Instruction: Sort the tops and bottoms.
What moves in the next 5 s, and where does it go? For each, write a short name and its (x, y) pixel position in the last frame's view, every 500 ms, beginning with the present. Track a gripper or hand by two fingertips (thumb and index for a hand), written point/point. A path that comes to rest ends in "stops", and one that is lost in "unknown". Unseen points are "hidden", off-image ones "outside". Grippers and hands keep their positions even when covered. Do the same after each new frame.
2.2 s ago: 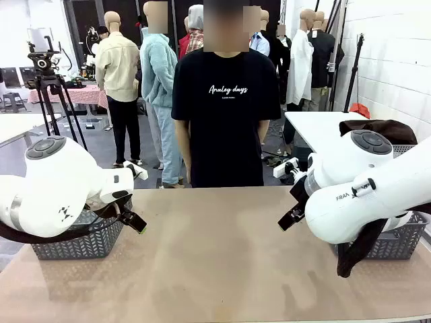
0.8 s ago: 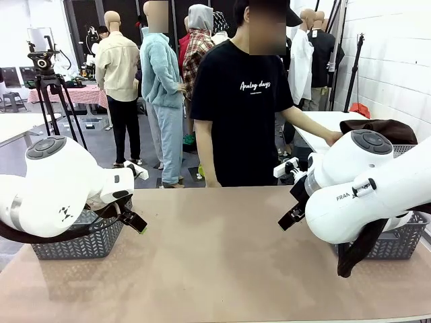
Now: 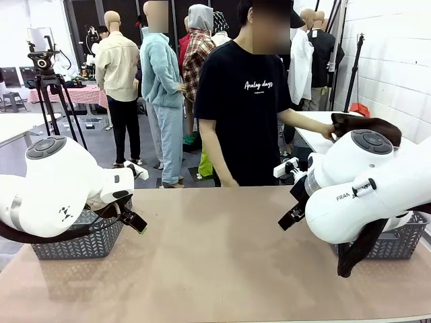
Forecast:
translucent white plastic basket: (367, 145) (320, 147) (273, 149) (240, 154) (217, 162) (210, 192) (208, 197) (196, 153) (220, 103) (311, 117) (351, 134)
dark brown garment: (366, 130) (320, 128) (274, 127) (243, 149) (220, 187) (209, 219) (206, 232) (204, 235) stops
light gray garment: hidden hidden hidden hidden (206, 163) (209, 186) (207, 201) (202, 203) stops
hand on the left: (240, 191)/(236, 201) (230, 174)/(230, 184) (221, 156)/(225, 168) (218, 142)/(219, 153) (221, 128)/(213, 138) (226, 151)/(217, 159) (220, 154)/(212, 161) (200, 105)/(191, 114) (208, 71)/(207, 81) (256, 95)/(267, 103) (254, 133)/(263, 138)
hand on the right: (335, 129)/(336, 140) (323, 134)/(325, 144) (310, 138)/(313, 149) (286, 142)/(286, 154) (255, 145)/(248, 158) (234, 169)/(227, 180) (227, 177)/(221, 187) (236, 175)/(235, 183) (276, 157)/(276, 165) (323, 123)/(324, 130) (334, 124)/(338, 134)
robot's left gripper: (143, 231)/(122, 218) (143, 231)/(122, 218) (143, 231)/(122, 218) (143, 230)/(123, 217) (141, 210)/(121, 199) (107, 179)/(88, 172) (110, 188)/(92, 179) stops
robot's right gripper: (304, 213)/(283, 228) (304, 213)/(283, 228) (304, 213)/(283, 228) (304, 213)/(283, 228) (305, 188)/(282, 200) (336, 163)/(312, 170) (345, 156)/(323, 161) stops

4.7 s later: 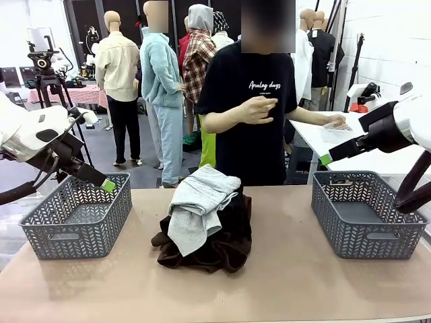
translucent white plastic basket: (345, 132) (354, 135) stops
hand on the left: (265, 98)/(277, 101) (247, 157)/(253, 164) (201, 185)/(197, 194) (203, 185)/(199, 193) (204, 184)/(201, 193) outside outside outside outside outside outside
hand on the right: (334, 124)/(346, 129) (335, 124)/(332, 138) (317, 137)/(323, 136) (298, 162)/(302, 166) (280, 188)/(282, 196) outside outside outside outside outside outside
robot's left gripper: (112, 189)/(93, 180) (112, 189)/(93, 180) (112, 189)/(93, 180) (112, 189)/(93, 180) (112, 189)/(93, 180) (120, 192)/(102, 181) (151, 186)/(134, 173) (152, 186)/(135, 173) (172, 185)/(156, 171) (187, 175)/(171, 164) (189, 175)/(172, 163)

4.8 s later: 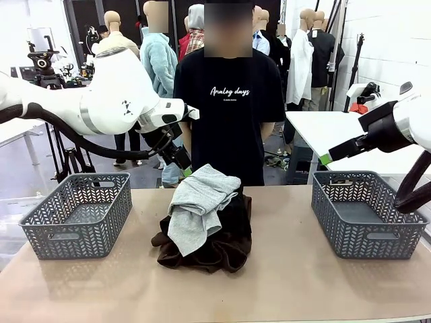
light gray garment: (201, 206) (201, 206) (201, 206) (201, 206) (201, 207) (201, 208) (201, 210) (201, 209) (202, 202) (202, 187) (201, 174)
robot's left gripper: (188, 175)/(171, 164) (201, 168)/(182, 157) (207, 174)/(187, 163) (207, 178)/(185, 170) (206, 186)/(185, 179) (206, 190)/(184, 183) (203, 194)/(188, 189) (196, 192)/(192, 191) (196, 188)/(195, 188) (207, 150)/(206, 149) (207, 138)/(206, 137)

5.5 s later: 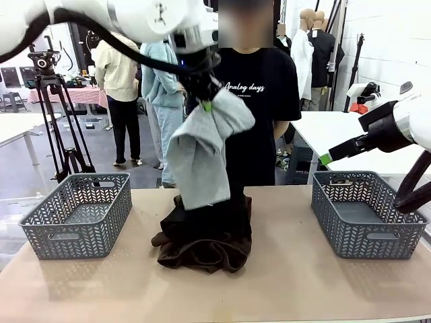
light gray garment: (205, 145) (205, 132) (205, 118) (206, 117) (207, 117) (206, 117) (206, 116) (206, 116) (206, 116) (204, 115) (159, 118)
hand on the left: outside outside (204, 184)/(197, 192) (205, 186)/(198, 194) (204, 188)/(197, 196) (184, 184)/(177, 188) (149, 168)/(143, 168) (103, 139)/(99, 140) (102, 144)/(94, 157) (102, 143)/(94, 155) (101, 141)/(94, 152)
hand on the right: outside outside (279, 188)/(282, 196) (278, 188)/(282, 196) (280, 188)/(284, 197) (283, 189)/(287, 197) (286, 189)/(290, 198) (287, 188)/(291, 197) stops
robot's left gripper: (208, 106)/(206, 105) (209, 82)/(208, 81) (208, 81)/(207, 81) (208, 81)/(207, 81) (208, 81)/(207, 81) (208, 81)/(207, 81) (208, 81)/(207, 81) (208, 81)/(207, 81) (208, 81)/(207, 81) (208, 82)/(207, 81) (156, 72)/(154, 71)

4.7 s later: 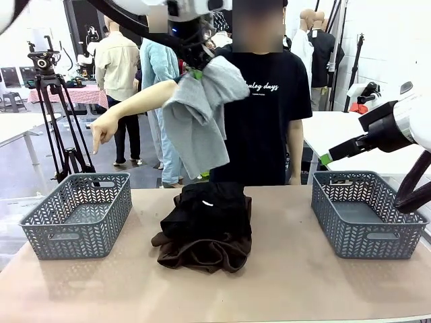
light gray garment: (203, 114) (131, 120) (111, 131) (92, 143) (72, 155) (72, 176) (72, 197) (73, 211) stops
hand on the left: (102, 142)/(95, 154) (100, 141)/(93, 151) (108, 141)/(103, 148) (117, 141)/(112, 145) (126, 141)/(122, 142) (159, 160)/(155, 164) (192, 179)/(188, 185) (211, 190)/(207, 199) stops
robot's left gripper: (200, 78)/(199, 77) (128, 84)/(127, 84) (112, 98)/(110, 97) (100, 107)/(98, 107) (75, 121)/(73, 121) (76, 160)/(75, 160) (76, 191)/(75, 191) (73, 192)/(62, 193) (84, 172)/(59, 175) (92, 163)/(61, 166) (90, 164)/(58, 167)

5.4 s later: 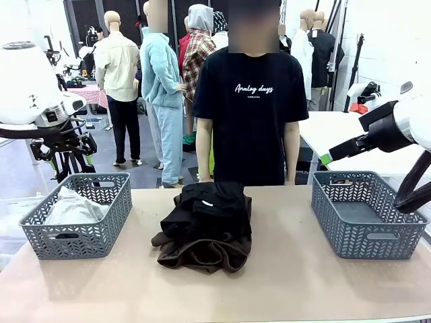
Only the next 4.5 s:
hand on the left: (211, 188)/(205, 196) (203, 189)/(199, 197) (196, 189)/(192, 198) (192, 190)/(188, 199) stops
hand on the right: (285, 189)/(288, 198) (278, 189)/(281, 198) (271, 189)/(275, 197) (267, 189)/(271, 198) stops
robot's left gripper: (90, 164)/(58, 167) (90, 164)/(58, 167) (90, 164)/(58, 167) (93, 164)/(62, 167) (97, 149)/(67, 150) (88, 154)/(64, 151) (72, 139)/(49, 140) stops
robot's right gripper: (347, 155)/(325, 161) (347, 155)/(325, 161) (347, 155)/(325, 161) (347, 155)/(325, 161) (347, 155)/(325, 161) (347, 155)/(325, 161) (347, 155)/(325, 161) (309, 141)/(288, 150) (245, 145)/(226, 153) (232, 171)/(213, 180)

